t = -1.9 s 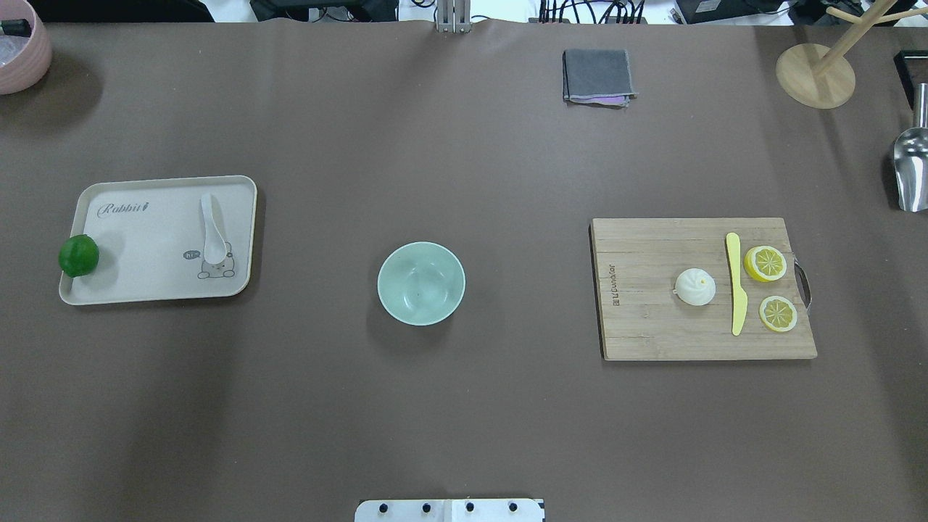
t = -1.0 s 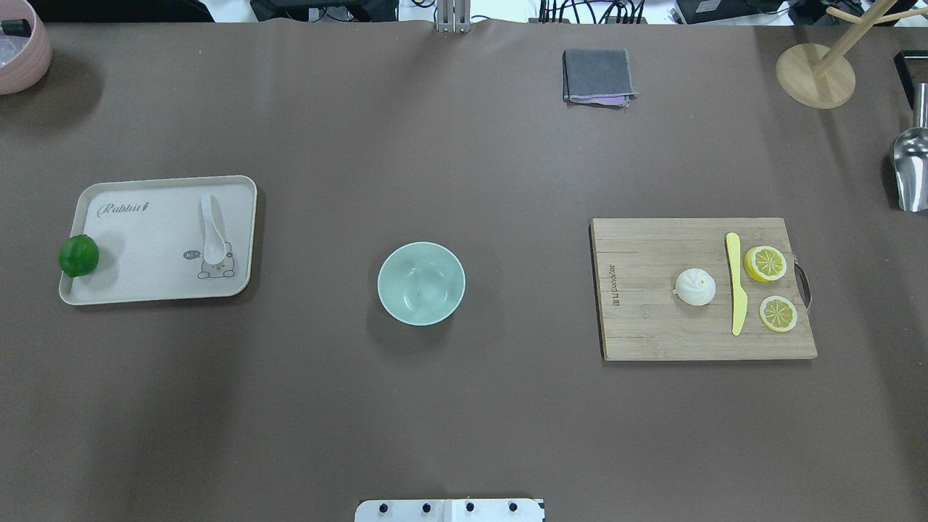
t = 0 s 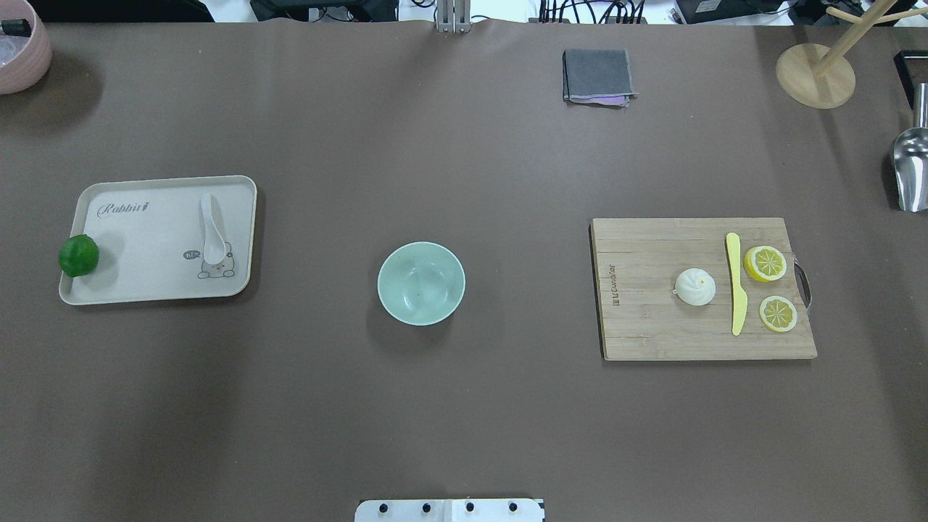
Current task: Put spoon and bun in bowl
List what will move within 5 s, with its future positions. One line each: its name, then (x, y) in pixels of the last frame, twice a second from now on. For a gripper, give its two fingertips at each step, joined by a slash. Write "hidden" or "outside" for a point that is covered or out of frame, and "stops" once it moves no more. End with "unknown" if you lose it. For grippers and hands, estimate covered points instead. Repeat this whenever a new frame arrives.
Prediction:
white ceramic spoon: (212, 232) (212, 232) (212, 232) (212, 232) (212, 232) (212, 232) (243, 233) (299, 234) (355, 236) (403, 254) (413, 266)
robot's left gripper: outside outside (63, 188)/(122, 181) (144, 202)/(192, 198) (165, 213)/(206, 211) (189, 226)/(223, 224) (207, 228)/(220, 227) (230, 214)/(240, 213) (342, 217)/(353, 215) (400, 242)/(411, 240) (393, 250)/(435, 241)
robot's right gripper: outside outside (818, 236)/(872, 236) (768, 244)/(823, 245) (762, 244)/(816, 245) (761, 242)/(815, 243) (761, 242)/(816, 243) (761, 241)/(815, 242) (744, 243)/(798, 244) (729, 256)/(784, 256) (714, 270)/(768, 268)

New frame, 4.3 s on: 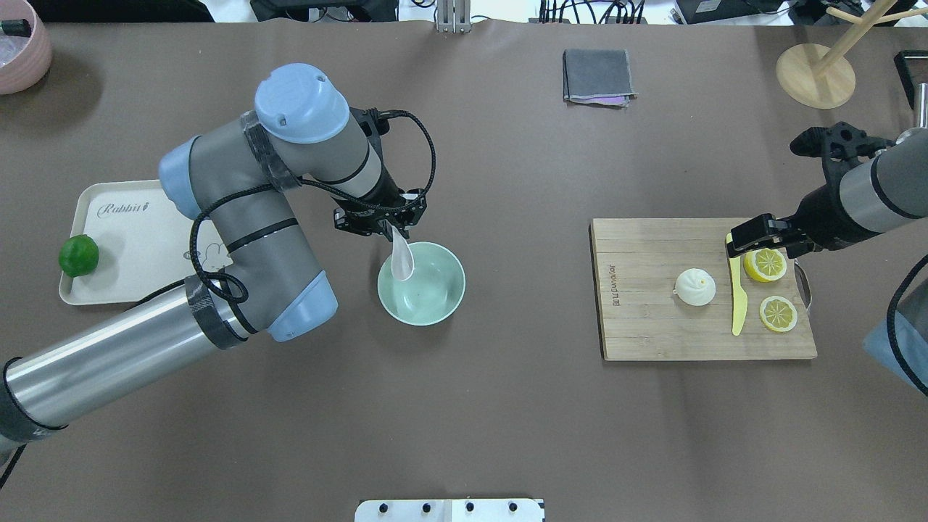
white ceramic spoon: (400, 251) (410, 262) (419, 273) stops
white steamed bun: (695, 287) (695, 287) (695, 287) (695, 287) (666, 281) (599, 272) (469, 287) (428, 298) stops
robot's left gripper: (391, 236)/(402, 233) (400, 249)/(426, 244) (383, 236)/(437, 224) (372, 222)/(427, 209) (363, 217)/(418, 203) (245, 188)/(302, 181) (140, 176)/(197, 176) (130, 175)/(187, 175) (120, 168)/(178, 168) (3, 144)/(62, 156) outside
robot's right gripper: (732, 252)/(787, 252) (721, 265)/(776, 264) (695, 281)/(745, 277) (678, 295)/(718, 290) (681, 288)/(693, 287) (595, 273)/(606, 274) (467, 285)/(475, 287) (417, 285)/(433, 289) (446, 260)/(503, 275) (677, 210)/(735, 210) (885, 174)/outside

